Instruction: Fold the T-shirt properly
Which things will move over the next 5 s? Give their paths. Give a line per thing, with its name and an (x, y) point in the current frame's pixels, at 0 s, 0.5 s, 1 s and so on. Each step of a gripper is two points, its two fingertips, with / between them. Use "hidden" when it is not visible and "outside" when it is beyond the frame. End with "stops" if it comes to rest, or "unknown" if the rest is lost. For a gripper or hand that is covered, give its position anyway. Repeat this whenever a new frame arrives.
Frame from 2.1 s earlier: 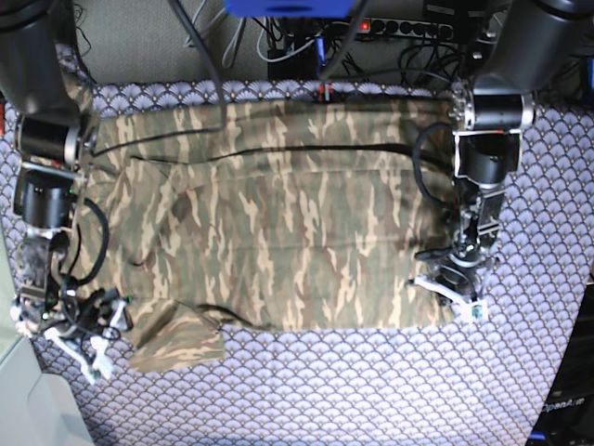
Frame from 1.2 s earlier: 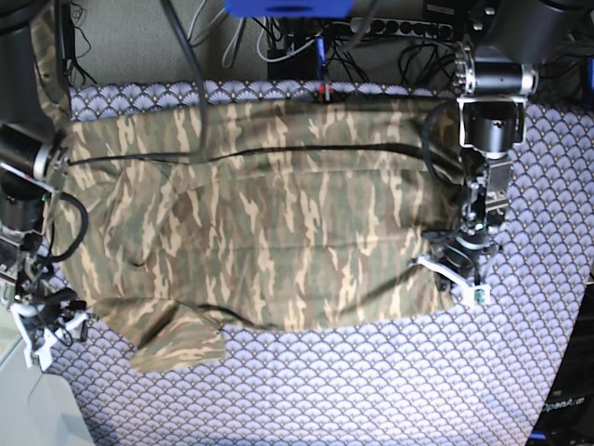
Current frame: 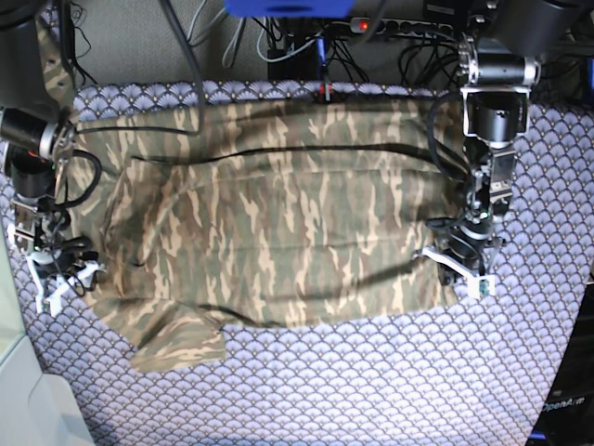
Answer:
camouflage T-shirt: (260, 219) (260, 219) (258, 213) (256, 203) (254, 194) (250, 189) stops
robot's left gripper: (444, 273)/(442, 274) (444, 273)/(442, 273) (443, 271)/(442, 271) (457, 271)/(455, 272) (464, 276)/(462, 277) (476, 242)/(475, 242) (470, 226)/(468, 226) (469, 226)/(467, 226) (464, 224)/(462, 225) stops
robot's right gripper: (97, 285)/(75, 281) (99, 280)/(90, 280) (91, 282)/(88, 282) (85, 279)/(82, 279) (57, 246)/(54, 246) (48, 211)/(45, 211) (36, 225)/(33, 226) (67, 282)/(48, 284) (82, 295)/(65, 295) (87, 261)/(70, 262) (94, 251)/(77, 251)

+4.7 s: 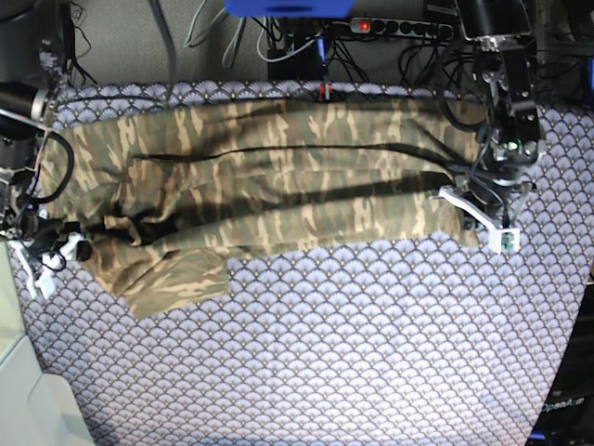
camouflage T-shirt: (251, 188) (251, 188) (251, 187) (248, 187) (248, 186) (252, 183) (256, 177) (257, 172) (255, 167) (252, 162) (250, 159)
robot's left gripper: (461, 226)/(459, 226) (461, 225)/(459, 225) (461, 226)/(459, 226) (460, 224)/(458, 225) (460, 229)/(458, 229) (464, 227)/(461, 227) (478, 222)/(476, 223) (489, 213)/(487, 213) (497, 187)/(495, 186) (492, 159)/(490, 158) (487, 149)/(476, 148)
robot's right gripper: (90, 253)/(73, 254) (92, 250)/(88, 251) (90, 252)/(88, 252) (59, 246)/(57, 246) (73, 223)/(70, 224) (54, 211)/(51, 212) (41, 183)/(39, 184) (42, 168)/(40, 169) (42, 160)/(40, 160) (45, 150)/(42, 151) (44, 150)/(42, 150)

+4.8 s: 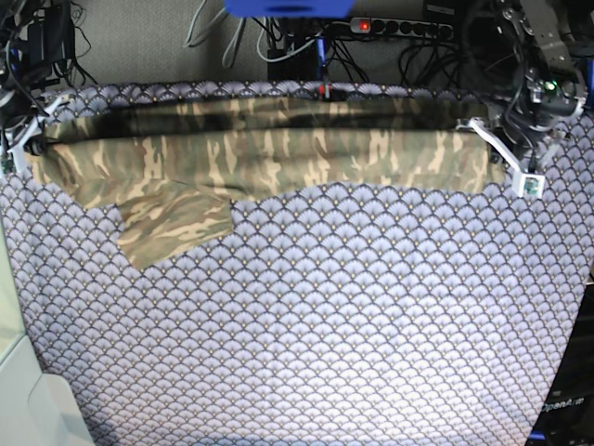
robot's left gripper: (492, 158)/(490, 158) (482, 146)/(454, 141) (485, 146)/(458, 141) (486, 147)/(459, 142) (487, 144)/(460, 140) (496, 147)/(470, 143) (500, 160)/(475, 156) (499, 160)/(474, 157) (494, 159)/(469, 156) (491, 154)/(465, 150) (490, 155)/(464, 151)
robot's right gripper: (45, 150)/(42, 150) (44, 149)/(42, 150) (29, 136)/(11, 139) (28, 175)/(9, 178) (95, 197)/(88, 200) (69, 145)/(63, 146) (63, 157)/(58, 157) (29, 177)/(23, 178) (92, 234)/(84, 238) (143, 254)/(119, 265) (153, 254)/(129, 261)

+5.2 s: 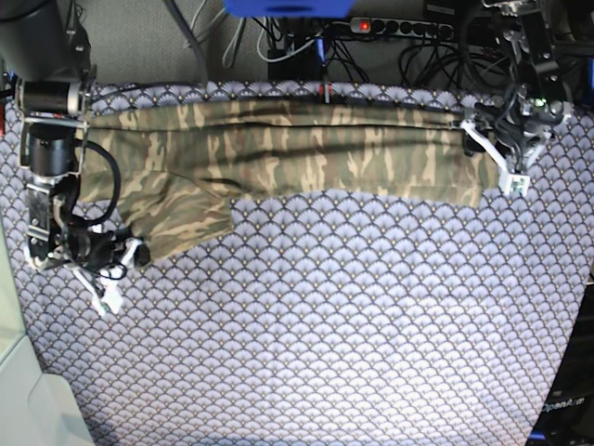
camouflage T-shirt: (252, 162) (252, 162) (257, 157) (263, 152) stops
robot's left gripper: (491, 155)/(464, 151) (492, 155)/(466, 151) (493, 155)/(467, 152) (494, 156)/(467, 152) (506, 158)/(480, 153) (507, 152)/(481, 147) (507, 145)/(480, 140) (513, 154)/(479, 148) (507, 163)/(475, 158) (494, 160)/(463, 159) (468, 171)/(437, 167)
robot's right gripper: (150, 253)/(137, 257) (139, 264)/(137, 265) (101, 234)/(99, 235) (77, 176)/(75, 177) (77, 147)/(75, 148) (72, 143)/(70, 144) (89, 126)/(84, 127) (92, 132)/(77, 134) stops

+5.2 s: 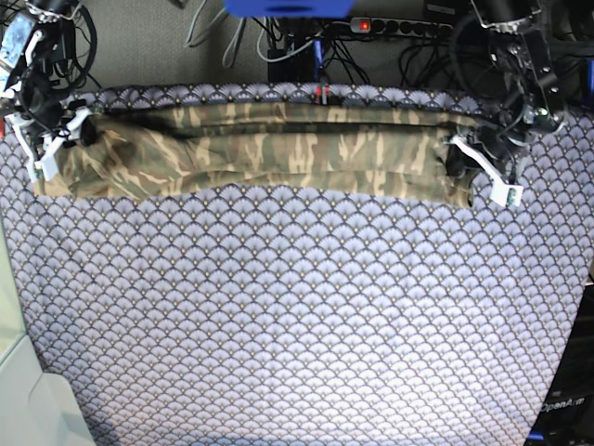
camouflage T-shirt: (259, 152) (244, 152) (225, 152) (209, 153) (200, 153) (192, 154) (186, 154) stops
robot's left gripper: (455, 167)/(441, 166) (437, 162)/(433, 161) (423, 193)/(418, 193) (323, 200)/(318, 200) (248, 175)/(243, 174) (234, 173)/(229, 172) (209, 172)/(203, 170) (206, 173)/(199, 171) (235, 196)/(173, 176) (259, 192)/(199, 171) (262, 181)/(233, 173)
robot's right gripper: (92, 133)/(77, 135) (92, 133)/(77, 135) (92, 133)/(77, 135) (93, 133)/(77, 135) (92, 133)/(77, 135) (93, 133)/(77, 135) (93, 133)/(77, 135) (93, 133)/(77, 135) (96, 134)/(80, 136) (93, 137)/(77, 139) (64, 148)/(47, 151)

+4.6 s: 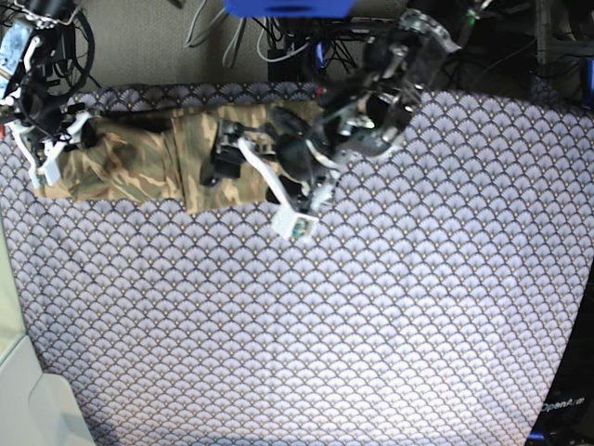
robot's left gripper: (261, 195)/(201, 175) (259, 178)/(245, 174) (291, 170)/(291, 169) (316, 169)/(280, 165) stops
robot's right gripper: (92, 137)/(76, 139) (63, 149)/(45, 153) (29, 167)/(6, 172) (38, 170)/(10, 171) (34, 174)/(11, 168) (48, 177)/(25, 173) (56, 164)/(33, 160) (62, 159)/(39, 155) (67, 158)/(46, 151) (66, 158)/(48, 153) (65, 154)/(62, 153)

